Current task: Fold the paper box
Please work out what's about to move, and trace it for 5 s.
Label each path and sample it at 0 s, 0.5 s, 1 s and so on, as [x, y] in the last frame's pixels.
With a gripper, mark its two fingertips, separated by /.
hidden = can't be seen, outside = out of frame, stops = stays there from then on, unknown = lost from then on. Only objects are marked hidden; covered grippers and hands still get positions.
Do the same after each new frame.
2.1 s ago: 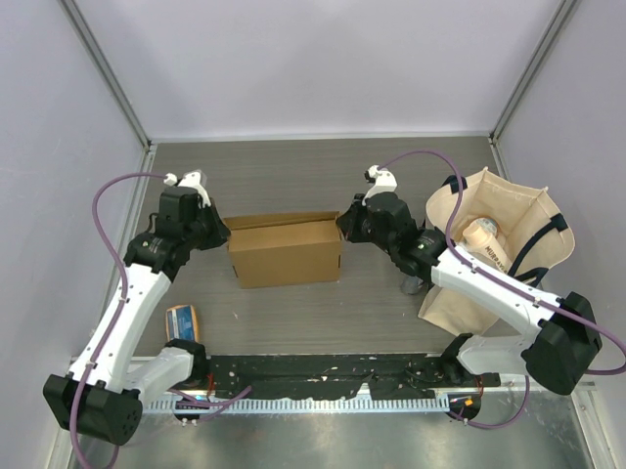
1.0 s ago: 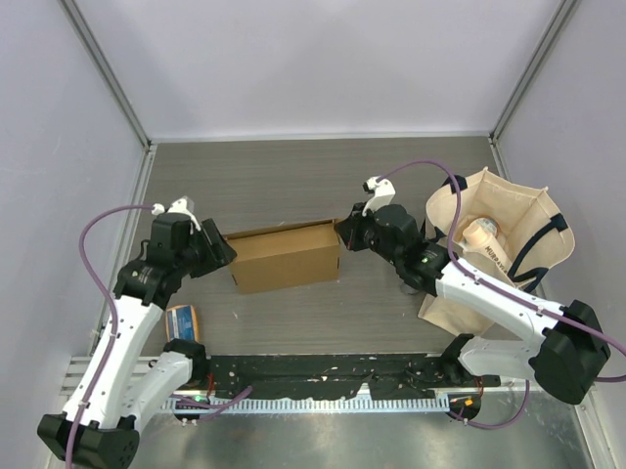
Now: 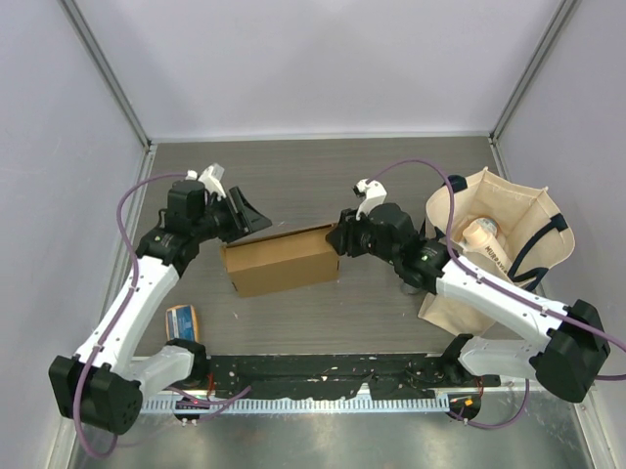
brown cardboard box: [282, 260] [284, 264] [284, 266] [286, 273] [280, 270] [276, 272] [278, 279] stops
robot's left gripper: [258, 227]/[270, 221] [259, 237]/[271, 232] [261, 240]/[272, 235] [260, 245]/[272, 241] [259, 241]/[275, 237] [268, 240]/[271, 239] [264, 254]/[267, 252] [255, 240]/[268, 237] [254, 265]/[266, 261] [228, 242]/[249, 235] [167, 258]/[192, 242]
robot's right gripper: [327, 238]/[338, 234] [330, 224]/[354, 224] [326, 229]/[342, 232] [332, 232]/[336, 233] [322, 225]/[328, 226] [318, 222]/[325, 222] [315, 227]/[334, 226] [308, 241]/[329, 234] [310, 244]/[330, 234] [311, 226]/[336, 215] [258, 252]/[265, 247]

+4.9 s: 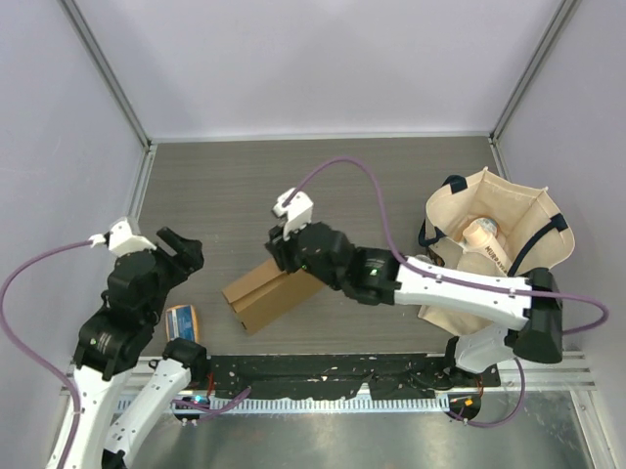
brown cardboard box: [279, 283] [282, 282] [286, 284] [289, 285] [289, 290] [289, 290] [289, 290] [290, 290] [291, 288] [291, 285] [299, 233]
robot's left gripper: [174, 256]/[199, 240] [147, 268]/[173, 250] [153, 268]/[178, 249] [157, 268]/[182, 250] [193, 272]/[220, 255] [200, 290]/[226, 271] [230, 317]/[244, 303] [228, 316]/[246, 299] [234, 308]/[239, 303] [239, 301]/[239, 300] [254, 238]/[255, 238]
robot's right gripper: [267, 244]/[276, 238] [224, 290]/[228, 286] [231, 288]/[234, 286] [226, 285]/[229, 283] [230, 275]/[241, 267] [299, 210]/[323, 198] [331, 243]/[345, 238] [334, 253]/[345, 249] [335, 257]/[340, 256] [335, 251]/[339, 250] [336, 187]/[341, 188]

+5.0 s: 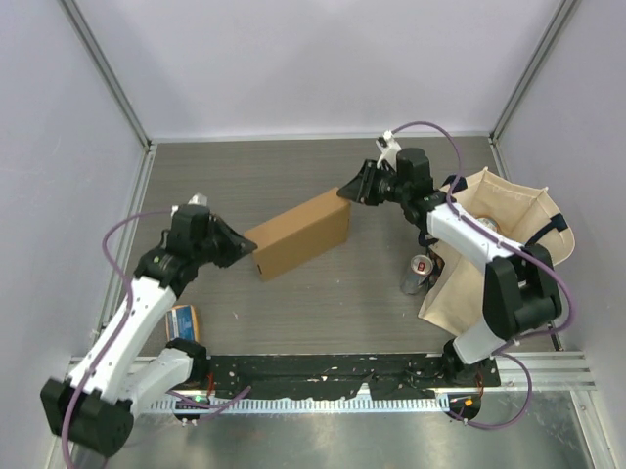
brown cardboard box: [299, 234] [299, 229] [294, 251] [292, 257] [290, 255] [274, 246] [271, 245] [262, 244] [235, 236] [205, 227] [189, 224]
robot's left gripper: [254, 247]/[255, 246] [254, 238]/[255, 237] [231, 264]/[253, 252] [242, 269]/[266, 263] [250, 275]/[278, 277] [267, 250]/[296, 257] [281, 240]/[305, 253] [276, 239]/[296, 251] [250, 232]/[269, 243] [207, 216]/[228, 222] [197, 213]/[218, 216]
robot's right gripper: [336, 194]/[341, 195] [346, 196]/[350, 196] [342, 245]/[358, 242] [314, 277]/[333, 275] [313, 261]/[331, 268] [340, 216]/[359, 222] [372, 210]/[395, 213] [367, 223]/[389, 225] [368, 226]/[390, 228] stops

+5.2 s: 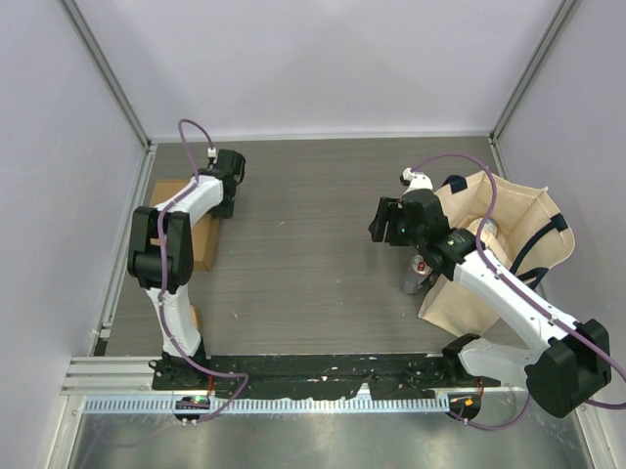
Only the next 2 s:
robot's left gripper: [194, 213]/[215, 216] [190, 217]/[211, 223] [187, 217]/[208, 223] [185, 213]/[212, 217] [200, 150]/[231, 142]
robot's right gripper: [371, 228]/[394, 229] [371, 228]/[393, 229] [372, 229]/[394, 230] [374, 228]/[396, 229] [398, 199]/[423, 199]

